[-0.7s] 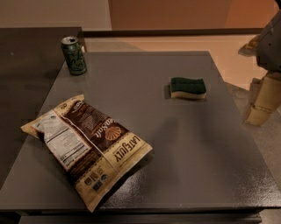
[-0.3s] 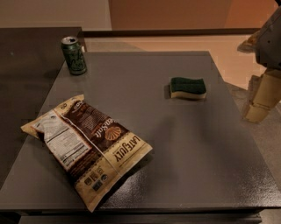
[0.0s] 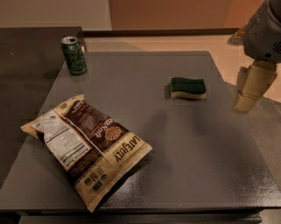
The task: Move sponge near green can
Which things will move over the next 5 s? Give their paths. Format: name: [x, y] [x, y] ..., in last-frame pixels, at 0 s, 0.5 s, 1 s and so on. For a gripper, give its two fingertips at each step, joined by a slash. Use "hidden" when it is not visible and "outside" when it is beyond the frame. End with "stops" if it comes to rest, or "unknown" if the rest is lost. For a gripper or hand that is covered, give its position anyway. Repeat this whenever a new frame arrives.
green and yellow sponge: [188, 88] [188, 88] [188, 88] [188, 88] [188, 88] [188, 88] [187, 89] [186, 90] [180, 83] [165, 73] [146, 66]
robot gripper: [235, 113]/[230, 42] [222, 102]/[220, 39] [213, 97]/[213, 41] [204, 99]/[206, 50] [198, 102]/[200, 56] [193, 105]/[196, 62] [190, 104]/[194, 69] [188, 101]/[192, 77] [181, 93]/[184, 73] [167, 82]/[170, 63] [149, 76]/[151, 57]

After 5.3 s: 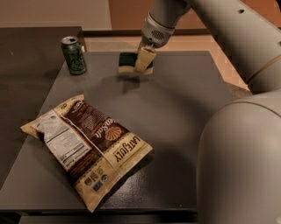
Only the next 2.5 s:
green and yellow sponge: [136, 63] [124, 63] [115, 64] [113, 67] [111, 70] [109, 72]
robot gripper: [138, 72]/[140, 54] [127, 72]/[128, 54] [118, 73]/[119, 55] [114, 76]/[116, 52] [111, 80]/[113, 49] [108, 83]/[112, 47]

